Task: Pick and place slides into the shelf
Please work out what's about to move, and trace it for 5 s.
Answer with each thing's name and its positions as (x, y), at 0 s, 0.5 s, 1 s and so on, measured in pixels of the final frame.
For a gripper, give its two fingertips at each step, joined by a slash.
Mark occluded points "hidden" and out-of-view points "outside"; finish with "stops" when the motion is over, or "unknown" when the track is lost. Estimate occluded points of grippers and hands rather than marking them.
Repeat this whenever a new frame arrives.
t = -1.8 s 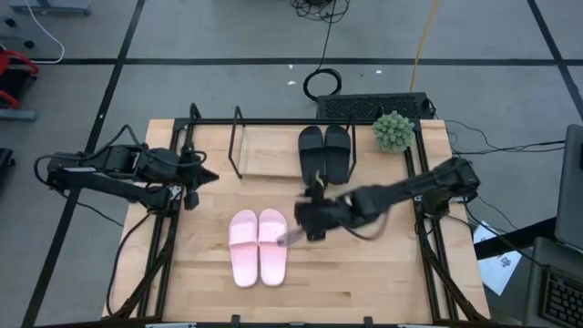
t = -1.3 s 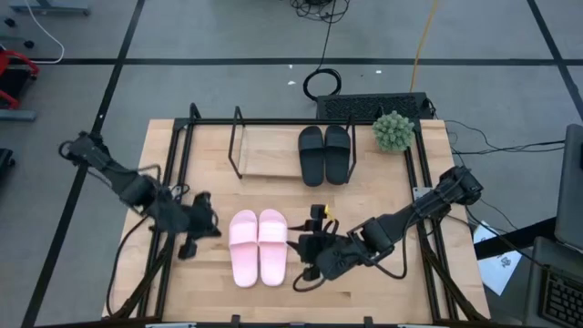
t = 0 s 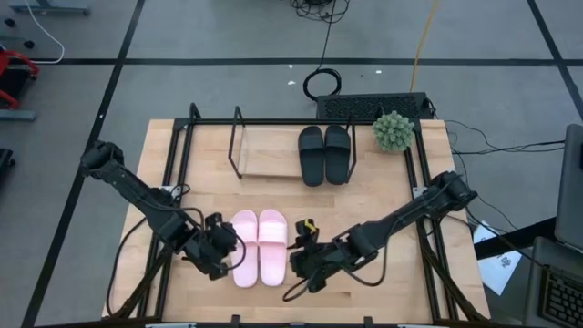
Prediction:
pink slide sandal: (272, 247) (272, 247) (272, 247) (272, 247) (275, 244) (278, 240) (271, 214) (271, 179) (278, 154) (282, 152) (284, 153)
robot's left gripper: (235, 249)/(235, 251) (218, 228)/(218, 230) (214, 220)/(215, 221) (213, 218)/(214, 220) (212, 217)/(213, 219) (213, 217)/(213, 218) (213, 215)/(213, 216) (199, 192)/(199, 194) (192, 172)/(193, 174) stops
robot's right gripper: (287, 260)/(285, 249) (277, 256)/(276, 245) (274, 250)/(274, 240) (277, 245)/(278, 236) (277, 240)/(278, 231) (279, 225)/(279, 222) (277, 204)/(277, 203) (274, 151)/(274, 150) (282, 137)/(282, 137) (288, 136)/(288, 136) (290, 135)/(290, 135)

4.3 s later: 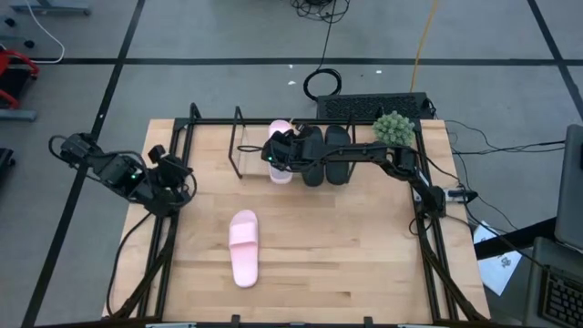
robot's left gripper: (192, 170)/(193, 171) (192, 169)/(193, 170) (196, 171)/(197, 172) (196, 171)/(197, 173) (196, 171)/(197, 173) (196, 172)/(197, 173) (196, 172)/(197, 173) (196, 172)/(197, 173) (210, 192)/(210, 194) (225, 246)/(225, 248) (238, 255)/(238, 256)
robot's right gripper: (286, 135)/(286, 135) (289, 137)/(289, 137) (290, 135)/(290, 135) (292, 138)/(292, 138) (289, 141)/(291, 139) (287, 145)/(291, 140) (285, 148)/(291, 140) (282, 149)/(289, 139) (276, 157)/(283, 146) (278, 175)/(285, 161) (290, 193)/(294, 179)

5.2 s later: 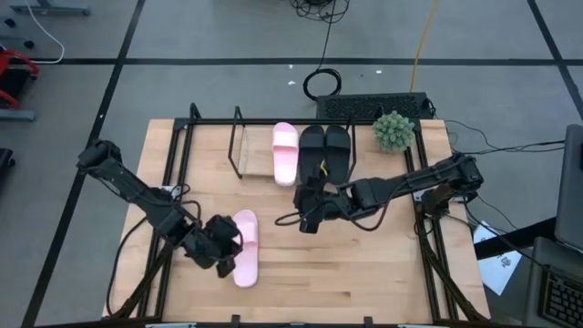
robot's left gripper: (242, 250)/(242, 251) (241, 244)/(244, 253) (236, 248)/(238, 254) (241, 255)/(243, 262) (245, 267)/(246, 274) (241, 256)/(243, 263) (238, 251)/(240, 259) (237, 252)/(238, 259) (241, 246)/(243, 253) (239, 242)/(241, 249) (240, 241)/(242, 248)

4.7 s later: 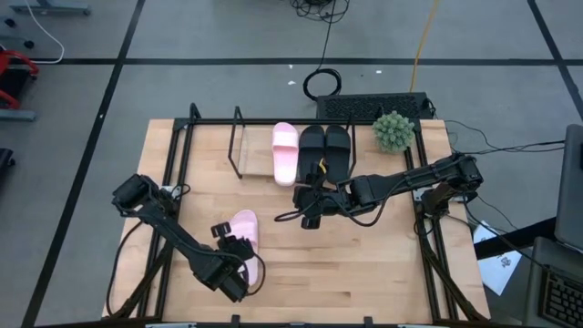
pink slide sandal: (243, 248) (243, 248) (243, 248) (244, 247) (245, 246) (246, 234) (249, 203) (252, 172) (256, 150) stops
robot's left gripper: (238, 241)/(240, 248) (241, 240)/(244, 247) (243, 239)/(245, 246) (242, 238)/(244, 244) (242, 231)/(244, 237) (242, 230)/(242, 230) (240, 203)/(240, 203) (246, 154)/(246, 154) (255, 133)/(255, 133) stops
robot's right gripper: (293, 196)/(295, 182) (293, 196)/(295, 182) (293, 196)/(295, 182) (293, 196)/(295, 182) (292, 196)/(295, 182) (292, 196)/(295, 182) (291, 196)/(294, 182) (299, 168)/(304, 155) (325, 125)/(336, 112) (323, 121)/(333, 109) (322, 120)/(332, 108)

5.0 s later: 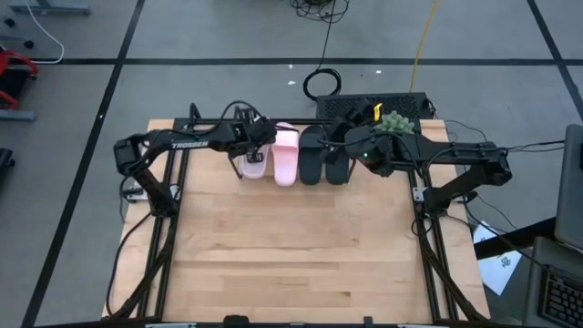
robot's left gripper: (257, 130)/(257, 130) (258, 129)/(258, 129) (257, 131)/(257, 131) (259, 131)/(259, 131) (259, 132)/(259, 132) (259, 135)/(260, 136) (260, 138)/(260, 139) (259, 139)/(259, 139) (258, 139)/(258, 140) (257, 139)/(258, 142) (257, 137)/(259, 145)

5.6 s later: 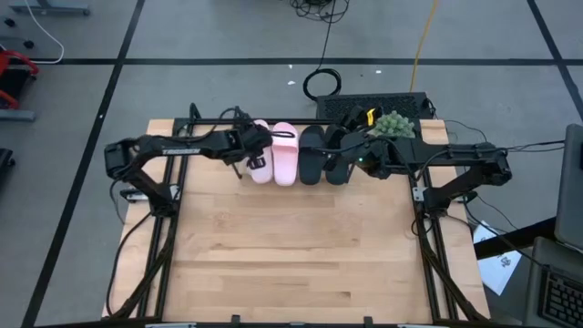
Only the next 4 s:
robot's left gripper: (256, 131)/(259, 142) (247, 122)/(253, 133) (213, 157)/(215, 165) (185, 151)/(184, 159) (202, 165)/(205, 171) (201, 155)/(204, 161) (214, 164)/(216, 169) (221, 171)/(223, 176) (228, 171)/(230, 176)
robot's right gripper: (318, 129)/(327, 116) (323, 117)/(333, 105) (354, 107)/(367, 95) (379, 124)/(389, 109) (375, 143)/(383, 131) (376, 128)/(381, 118) (363, 137)/(366, 127) (362, 162)/(363, 152) (364, 162)/(367, 154)

